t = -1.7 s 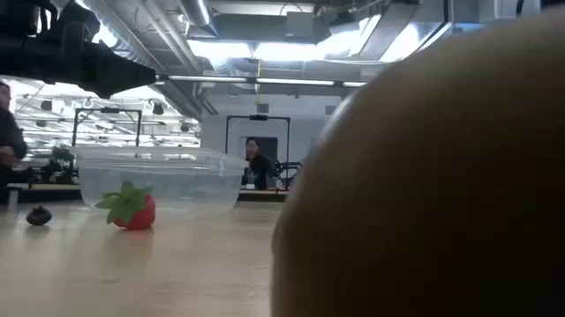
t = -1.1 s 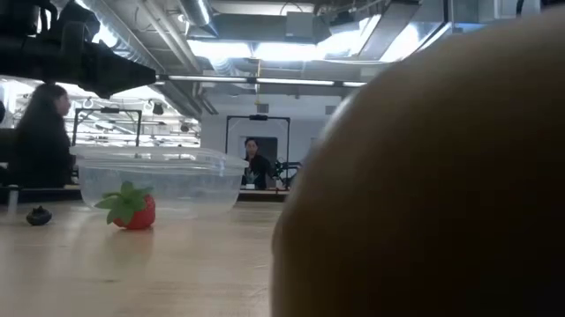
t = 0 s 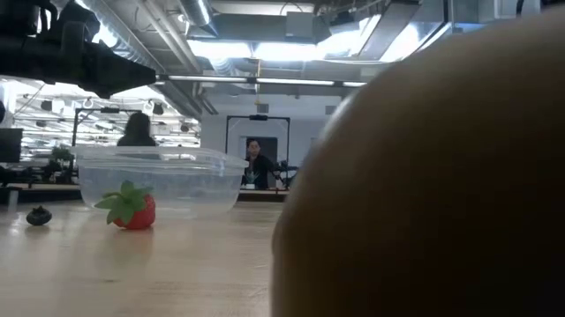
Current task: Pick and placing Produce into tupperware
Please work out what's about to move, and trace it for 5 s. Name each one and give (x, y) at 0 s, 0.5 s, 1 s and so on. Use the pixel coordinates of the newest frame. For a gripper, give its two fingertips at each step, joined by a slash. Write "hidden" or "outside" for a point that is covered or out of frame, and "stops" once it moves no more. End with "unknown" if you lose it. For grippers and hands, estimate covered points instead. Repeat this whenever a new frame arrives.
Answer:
robot's left gripper: (155, 80)/(155, 76) (155, 80)/(155, 76) (155, 80)/(155, 76) (155, 80)/(155, 76) (155, 80)/(155, 76) (155, 80)/(155, 76) (155, 80)/(155, 76) (156, 75)/(155, 69) (156, 73)/(155, 62) (145, 20)/(126, 2) outside

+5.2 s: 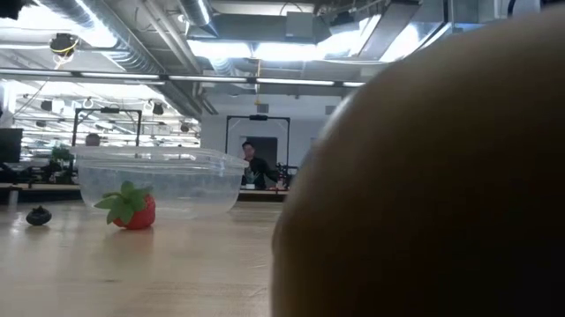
robot's left gripper: outside outside (80, 24)/outside (75, 45)/(39, 17) (81, 36)/outside (79, 38)/outside (88, 57)/(37, 10) (8, 91)/(12, 52) outside/(6, 141) (38, 179)/(71, 176) (34, 201)/(65, 207)

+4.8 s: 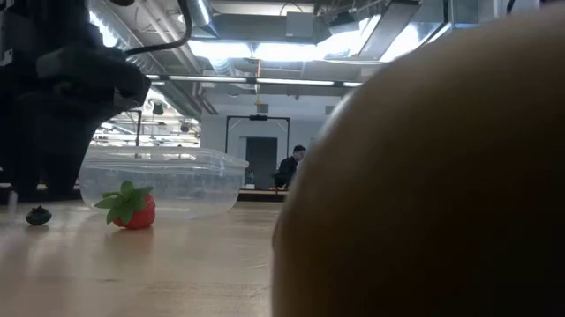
robot's left gripper: (34, 195)/(66, 198) (36, 202)/(68, 209) (35, 221)/(69, 226) (34, 223)/(68, 227) (34, 224)/(68, 228) (30, 225)/(64, 229) (29, 226)/(55, 229) (31, 227)/(50, 229) (34, 228)/(46, 229) (36, 228)/(44, 229) (36, 220)/(42, 220)

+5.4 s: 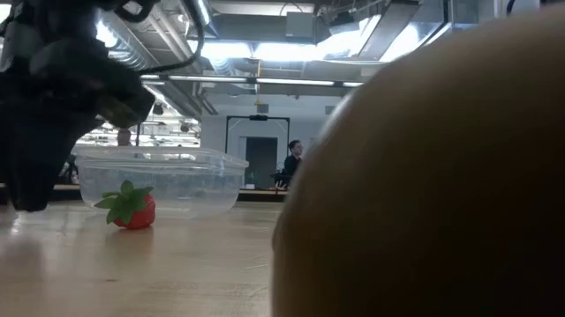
robot's left gripper: (31, 209)/(38, 209) (118, 126)/(122, 123) (174, 130)/(178, 129) (169, 165)/(174, 164) (164, 189)/(171, 188) (162, 189)/(176, 186) (158, 189)/(181, 185) (197, 130)/(218, 117) (197, 38)/(217, 1) (143, 56)/(178, 19) (123, 116)/(159, 104)

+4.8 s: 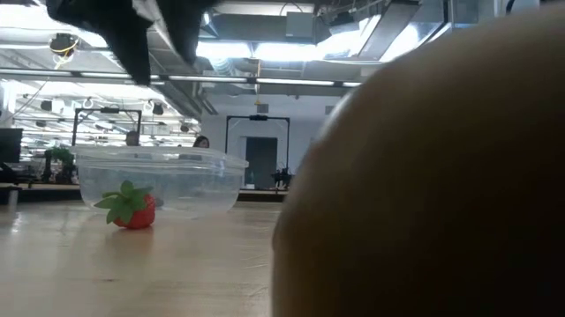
red strawberry: (130, 207) (130, 207) (130, 207) (130, 207) (125, 208) (127, 208) (125, 208) (126, 208) (125, 201) (171, 150) (188, 127)
robot's left gripper: (147, 87)/(185, 66) (132, 125)/(172, 118) (87, 149)/(140, 149) (119, 168)/(167, 167) (102, 215)/(153, 219) (116, 217)/(162, 223) (116, 218)/(162, 223) (117, 219)/(150, 223) (110, 217)/(136, 220) (155, 182)/(176, 177) (189, 90)/(203, 90)

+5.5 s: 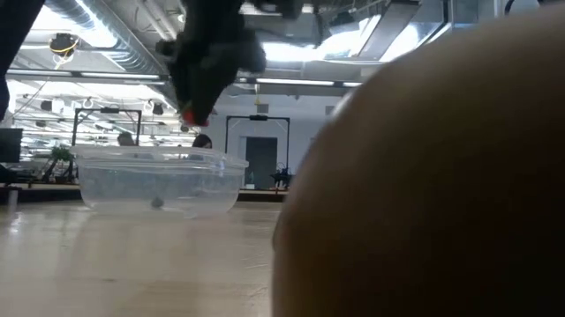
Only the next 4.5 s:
red strawberry: (194, 114) (180, 151) (174, 195) (181, 195) stops
robot's left gripper: (185, 117)/(195, 122) (171, 150)/(179, 158) (174, 146)/(183, 156) (168, 147)/(176, 156) (186, 115)/(199, 111) (176, 119)/(187, 108) (192, 74)/(192, 59) (175, 64)/(170, 51) (164, 74)/(157, 63) (163, 79)/(155, 69)
robot's right gripper: (426, 111)/(429, 122) (427, 111)/(428, 123) (427, 111)/(428, 123) (427, 111)/(428, 123) (427, 111)/(428, 123) (427, 111)/(428, 124) (427, 111)/(428, 123) (427, 111)/(428, 122) (426, 91)/(424, 103) (378, 92)/(378, 100)

